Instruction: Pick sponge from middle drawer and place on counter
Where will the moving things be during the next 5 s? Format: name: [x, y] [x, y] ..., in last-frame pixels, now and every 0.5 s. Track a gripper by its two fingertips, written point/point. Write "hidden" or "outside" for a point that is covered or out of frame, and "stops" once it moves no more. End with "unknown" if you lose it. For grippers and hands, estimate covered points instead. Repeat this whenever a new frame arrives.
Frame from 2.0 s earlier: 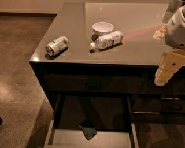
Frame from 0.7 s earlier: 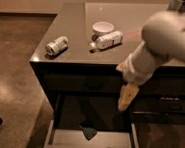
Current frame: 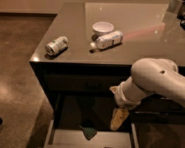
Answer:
robot gripper: [111, 88]/[113, 129] [104, 93]/[109, 128] [101, 103]/[105, 134] [102, 109]/[103, 140] [100, 108]/[99, 138] [96, 114]/[92, 143] [91, 119]/[86, 147] [92, 120]/[85, 147] [93, 120]/[83, 147] [93, 121]/[82, 147] [93, 121]/[80, 143]

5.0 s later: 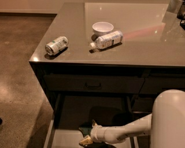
green and yellow sponge: [88, 132] [88, 130] [88, 129] [87, 129] [87, 129] [87, 128] [88, 128] [87, 124] [90, 114] [95, 103] [100, 91]
robot gripper: [93, 121]/[80, 143] [92, 121]/[80, 140] [90, 121]/[81, 137] [90, 121]/[81, 136] [90, 121]/[81, 135] [90, 121]/[82, 134] [90, 121]/[84, 133] [89, 117]/[83, 129] [92, 107]/[86, 120] [97, 95]/[91, 109] [101, 84]/[96, 97]

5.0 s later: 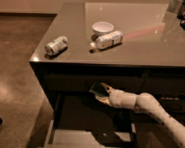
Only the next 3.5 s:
green and yellow sponge: [100, 91] [106, 86] [113, 81] [121, 72] [127, 57] [129, 49] [130, 50] [128, 51]
robot gripper: [101, 84]/[96, 97] [107, 78]/[103, 93] [113, 73]/[110, 89] [120, 62]/[119, 82] [125, 47]/[125, 67] [129, 41]/[127, 57] [131, 43]/[129, 56] [130, 43]/[128, 58]

